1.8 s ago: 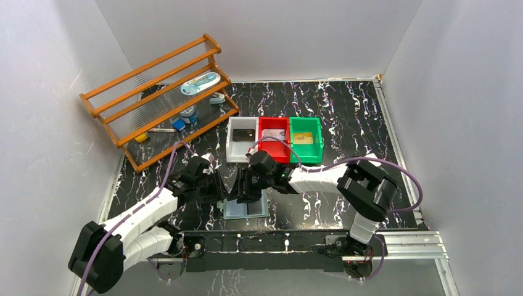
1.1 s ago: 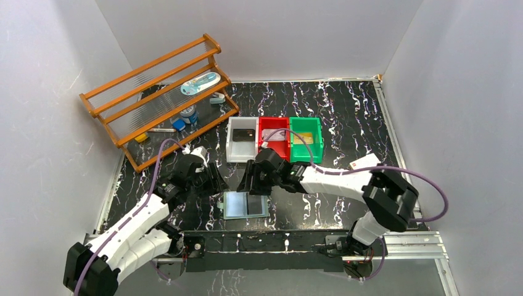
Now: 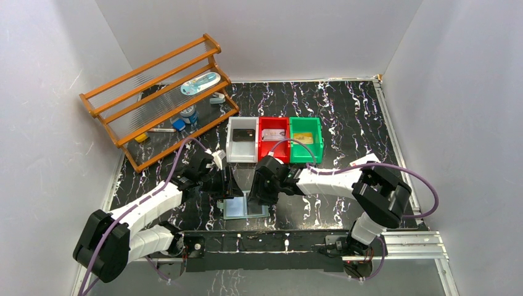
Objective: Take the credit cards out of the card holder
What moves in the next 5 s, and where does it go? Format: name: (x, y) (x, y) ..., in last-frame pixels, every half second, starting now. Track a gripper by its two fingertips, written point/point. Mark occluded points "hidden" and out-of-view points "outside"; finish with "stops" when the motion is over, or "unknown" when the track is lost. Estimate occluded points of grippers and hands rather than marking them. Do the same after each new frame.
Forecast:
robot's left gripper: (235, 196)/(242, 194) (231, 198)/(239, 196) (229, 201)/(237, 199) (229, 201)/(237, 199) (229, 201)/(236, 199) (225, 201)/(235, 199) (220, 199)/(231, 196) (221, 201)/(231, 199) (224, 203)/(231, 201) (222, 200)/(233, 198) (232, 195)/(239, 194)

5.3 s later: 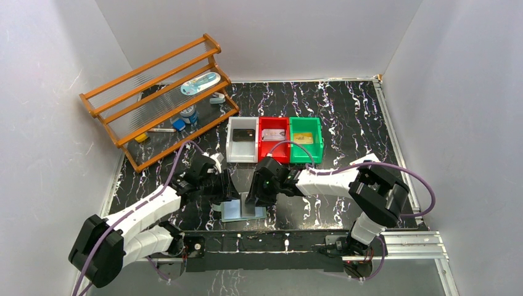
robot's left gripper: (233, 199)/(239, 197) (237, 204)/(240, 203) (241, 204)/(241, 204) (239, 203)/(240, 202) (239, 204)/(240, 204) (242, 204)/(242, 204) (240, 202)/(240, 202) (238, 202)/(238, 202) (238, 202)/(238, 202) (240, 202)/(241, 202) (242, 205)/(242, 205)

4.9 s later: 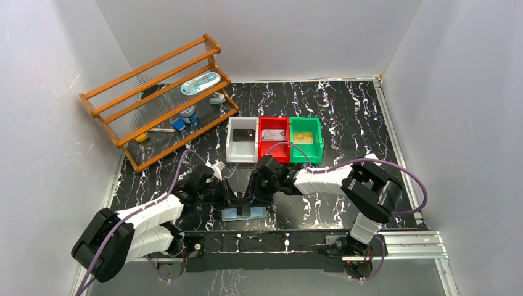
black credit card: (244, 204) (244, 204) (238, 192) (236, 179) (235, 167) hidden hidden hidden hidden hidden hidden
robot's left gripper: (241, 205)/(242, 205) (242, 205)/(242, 205) (239, 202)/(239, 202) (237, 189)/(237, 189) (236, 177)/(236, 177) (235, 159)/(235, 159) (241, 137)/(241, 137) (238, 135)/(238, 135) (239, 135)/(239, 135) (240, 135)/(240, 135) (238, 135)/(240, 141)
robot's right gripper: (242, 202)/(252, 205) (242, 202)/(252, 205) (242, 202)/(252, 205) (246, 192)/(257, 195) (255, 188)/(268, 190) (264, 178)/(282, 180) (273, 177)/(293, 179) (277, 174)/(298, 176) stops

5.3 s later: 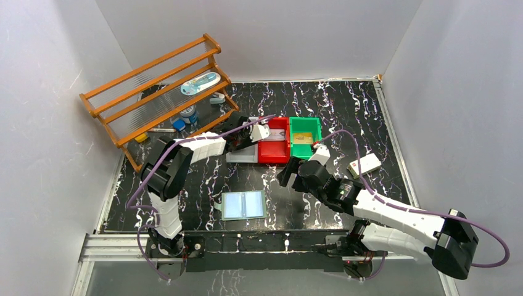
light blue-green card holder: (244, 205) (244, 205) (244, 205) (244, 205) (244, 205) (244, 205) (244, 205) (245, 205) (250, 203) (255, 201) (255, 201)
robot's left gripper: (237, 136)/(239, 143) (228, 118)/(241, 133) (210, 151)/(231, 157) (198, 169)/(219, 168) (198, 173)/(220, 172) (198, 173)/(220, 172) (198, 173)/(220, 172) (199, 173)/(221, 173) (203, 175)/(224, 175) (203, 174)/(224, 173) (197, 173)/(219, 172)
robot's right gripper: (279, 175)/(299, 179) (277, 177)/(297, 181) (262, 184)/(280, 187) (244, 197)/(264, 198) (247, 200)/(266, 200) (241, 198)/(261, 197) (245, 203)/(263, 202) (250, 202)/(260, 201) (261, 198)/(274, 196) (245, 195)/(263, 193) (236, 202)/(256, 199)

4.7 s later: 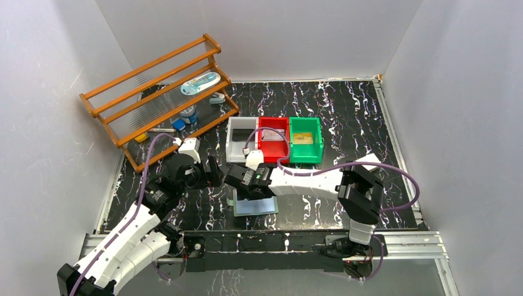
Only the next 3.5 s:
robot's left gripper: (202, 174)/(224, 173) (197, 174)/(219, 172) (191, 174)/(213, 170) (191, 175)/(214, 171) (194, 176)/(216, 173) (196, 165)/(219, 165) (162, 139)/(185, 131) (146, 130)/(171, 120)
robot's right gripper: (244, 195)/(262, 193) (236, 202)/(256, 199) (237, 202)/(255, 198) (241, 201)/(254, 199) (237, 188)/(260, 184) (266, 158)/(291, 154) (295, 126)/(322, 124) (324, 85)/(350, 88)

